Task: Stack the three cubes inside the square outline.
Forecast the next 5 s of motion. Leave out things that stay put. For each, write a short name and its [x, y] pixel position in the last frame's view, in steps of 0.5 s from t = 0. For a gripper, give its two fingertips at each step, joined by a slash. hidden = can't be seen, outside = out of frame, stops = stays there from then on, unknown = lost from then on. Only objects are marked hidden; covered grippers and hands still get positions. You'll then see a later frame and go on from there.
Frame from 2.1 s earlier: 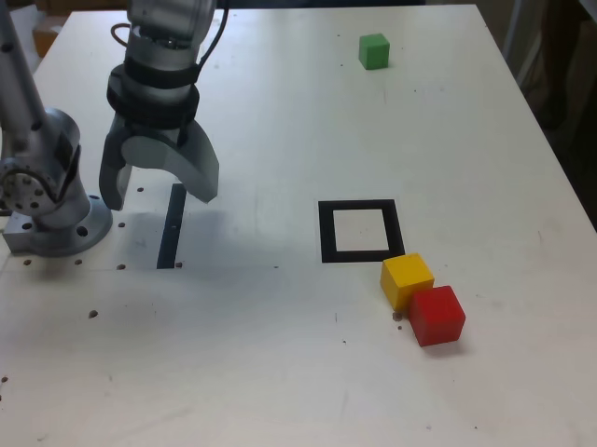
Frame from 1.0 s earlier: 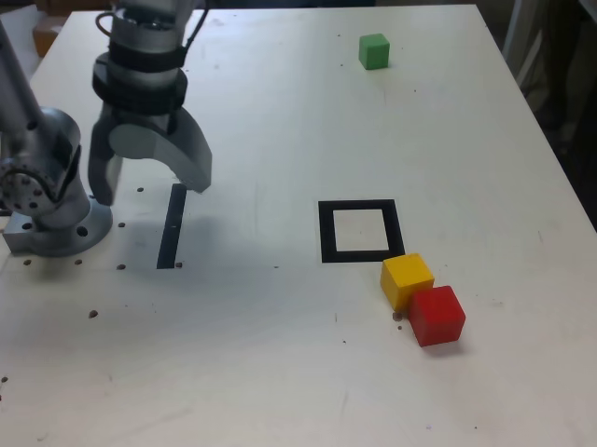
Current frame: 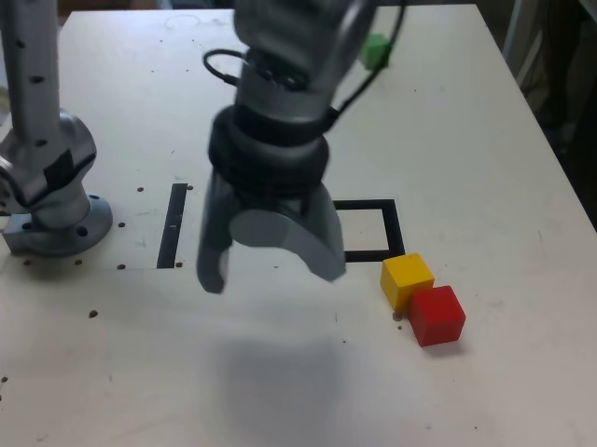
red cube: [437, 316] [437, 316] [437, 316] [437, 316] [437, 317] [437, 317] [433, 299] [425, 256] [417, 212] [392, 193] [354, 190]
gripper: [320, 285]/[219, 267] [428, 330]/[326, 318] [491, 321]/[391, 319] [472, 331]/[388, 328] [474, 343]/[403, 342] [470, 347]/[412, 346] [459, 344]/[418, 344] [458, 332]/[423, 332] [446, 266]/[406, 263] [376, 200]/[343, 194] [354, 215]/[323, 209]

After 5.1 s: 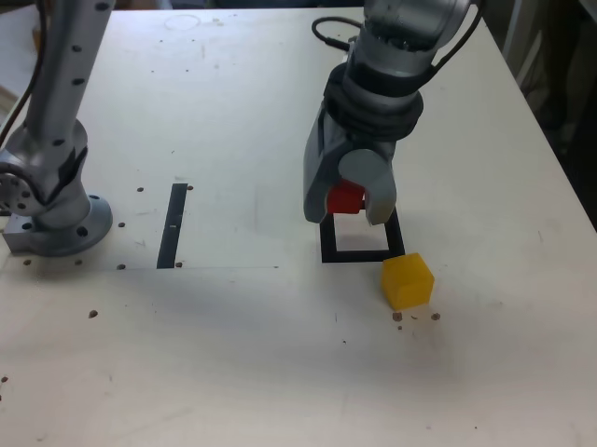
red cube: [347, 189] [362, 209] [362, 216] [356, 218] stops
gripper: [356, 217]/[325, 211] [375, 236]/[345, 233] [379, 243]/[345, 238] [409, 244]/[331, 233] [404, 216]/[321, 204] [463, 239]/[367, 236] [462, 270]/[374, 263] [454, 285]/[368, 277] [452, 293]/[376, 287] [428, 297]/[380, 293] [419, 298]/[388, 295]

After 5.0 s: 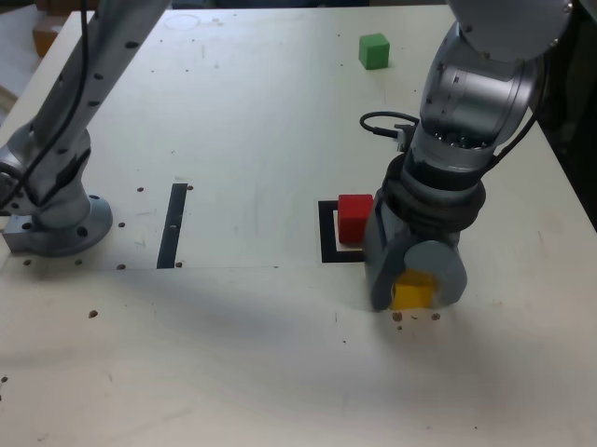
yellow cube: [412, 282] [404, 251] [369, 197] [356, 187] [357, 192] [357, 194] [361, 197] stops
gripper: [419, 298]/[388, 295] [403, 267]/[382, 265] [372, 213]/[351, 210] [355, 201]/[336, 198] [359, 208]/[340, 204] [370, 211]/[340, 206] [418, 217]/[337, 204] [403, 190]/[322, 178] [402, 109]/[324, 101] [400, 26]/[329, 26] [410, 32]/[347, 35]

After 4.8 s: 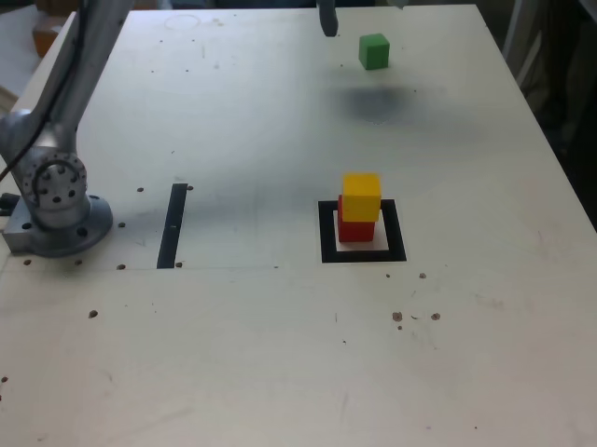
green cube: [374, 51] [374, 51] [374, 51] [374, 51] [376, 48] [382, 39] [387, 30] [396, 17] [378, 56] [363, 107] [355, 136]
gripper: [403, 23]/[337, 25] [408, 39]/[350, 44] [408, 49]/[351, 51] [402, 60]/[356, 60] [395, 62]/[362, 63] [382, 59]/[365, 59] [390, 45]/[375, 45] [403, 27]/[390, 27] [385, 67]/[370, 66] [369, 120]/[354, 117] [357, 151]/[340, 147]

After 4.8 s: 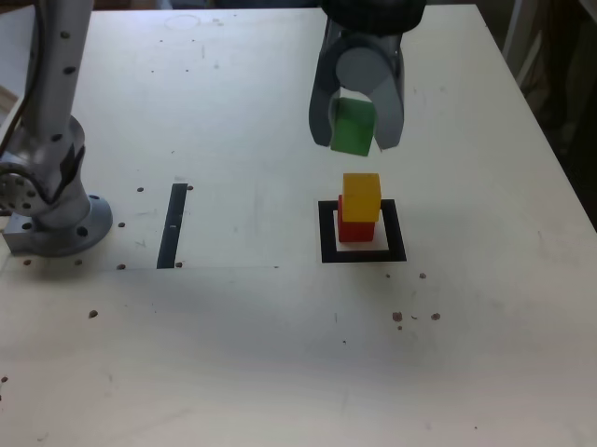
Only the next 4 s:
green cube: [354, 127] [356, 151] [360, 161] [362, 166] stops
gripper: [356, 138]/[340, 135] [358, 164]/[342, 161] [364, 172]/[347, 170] [371, 180]/[349, 177] [433, 181]/[344, 170] [428, 177]/[338, 165] [359, 122]/[265, 112] [253, 169]/[166, 150] [229, 205]/[147, 187]

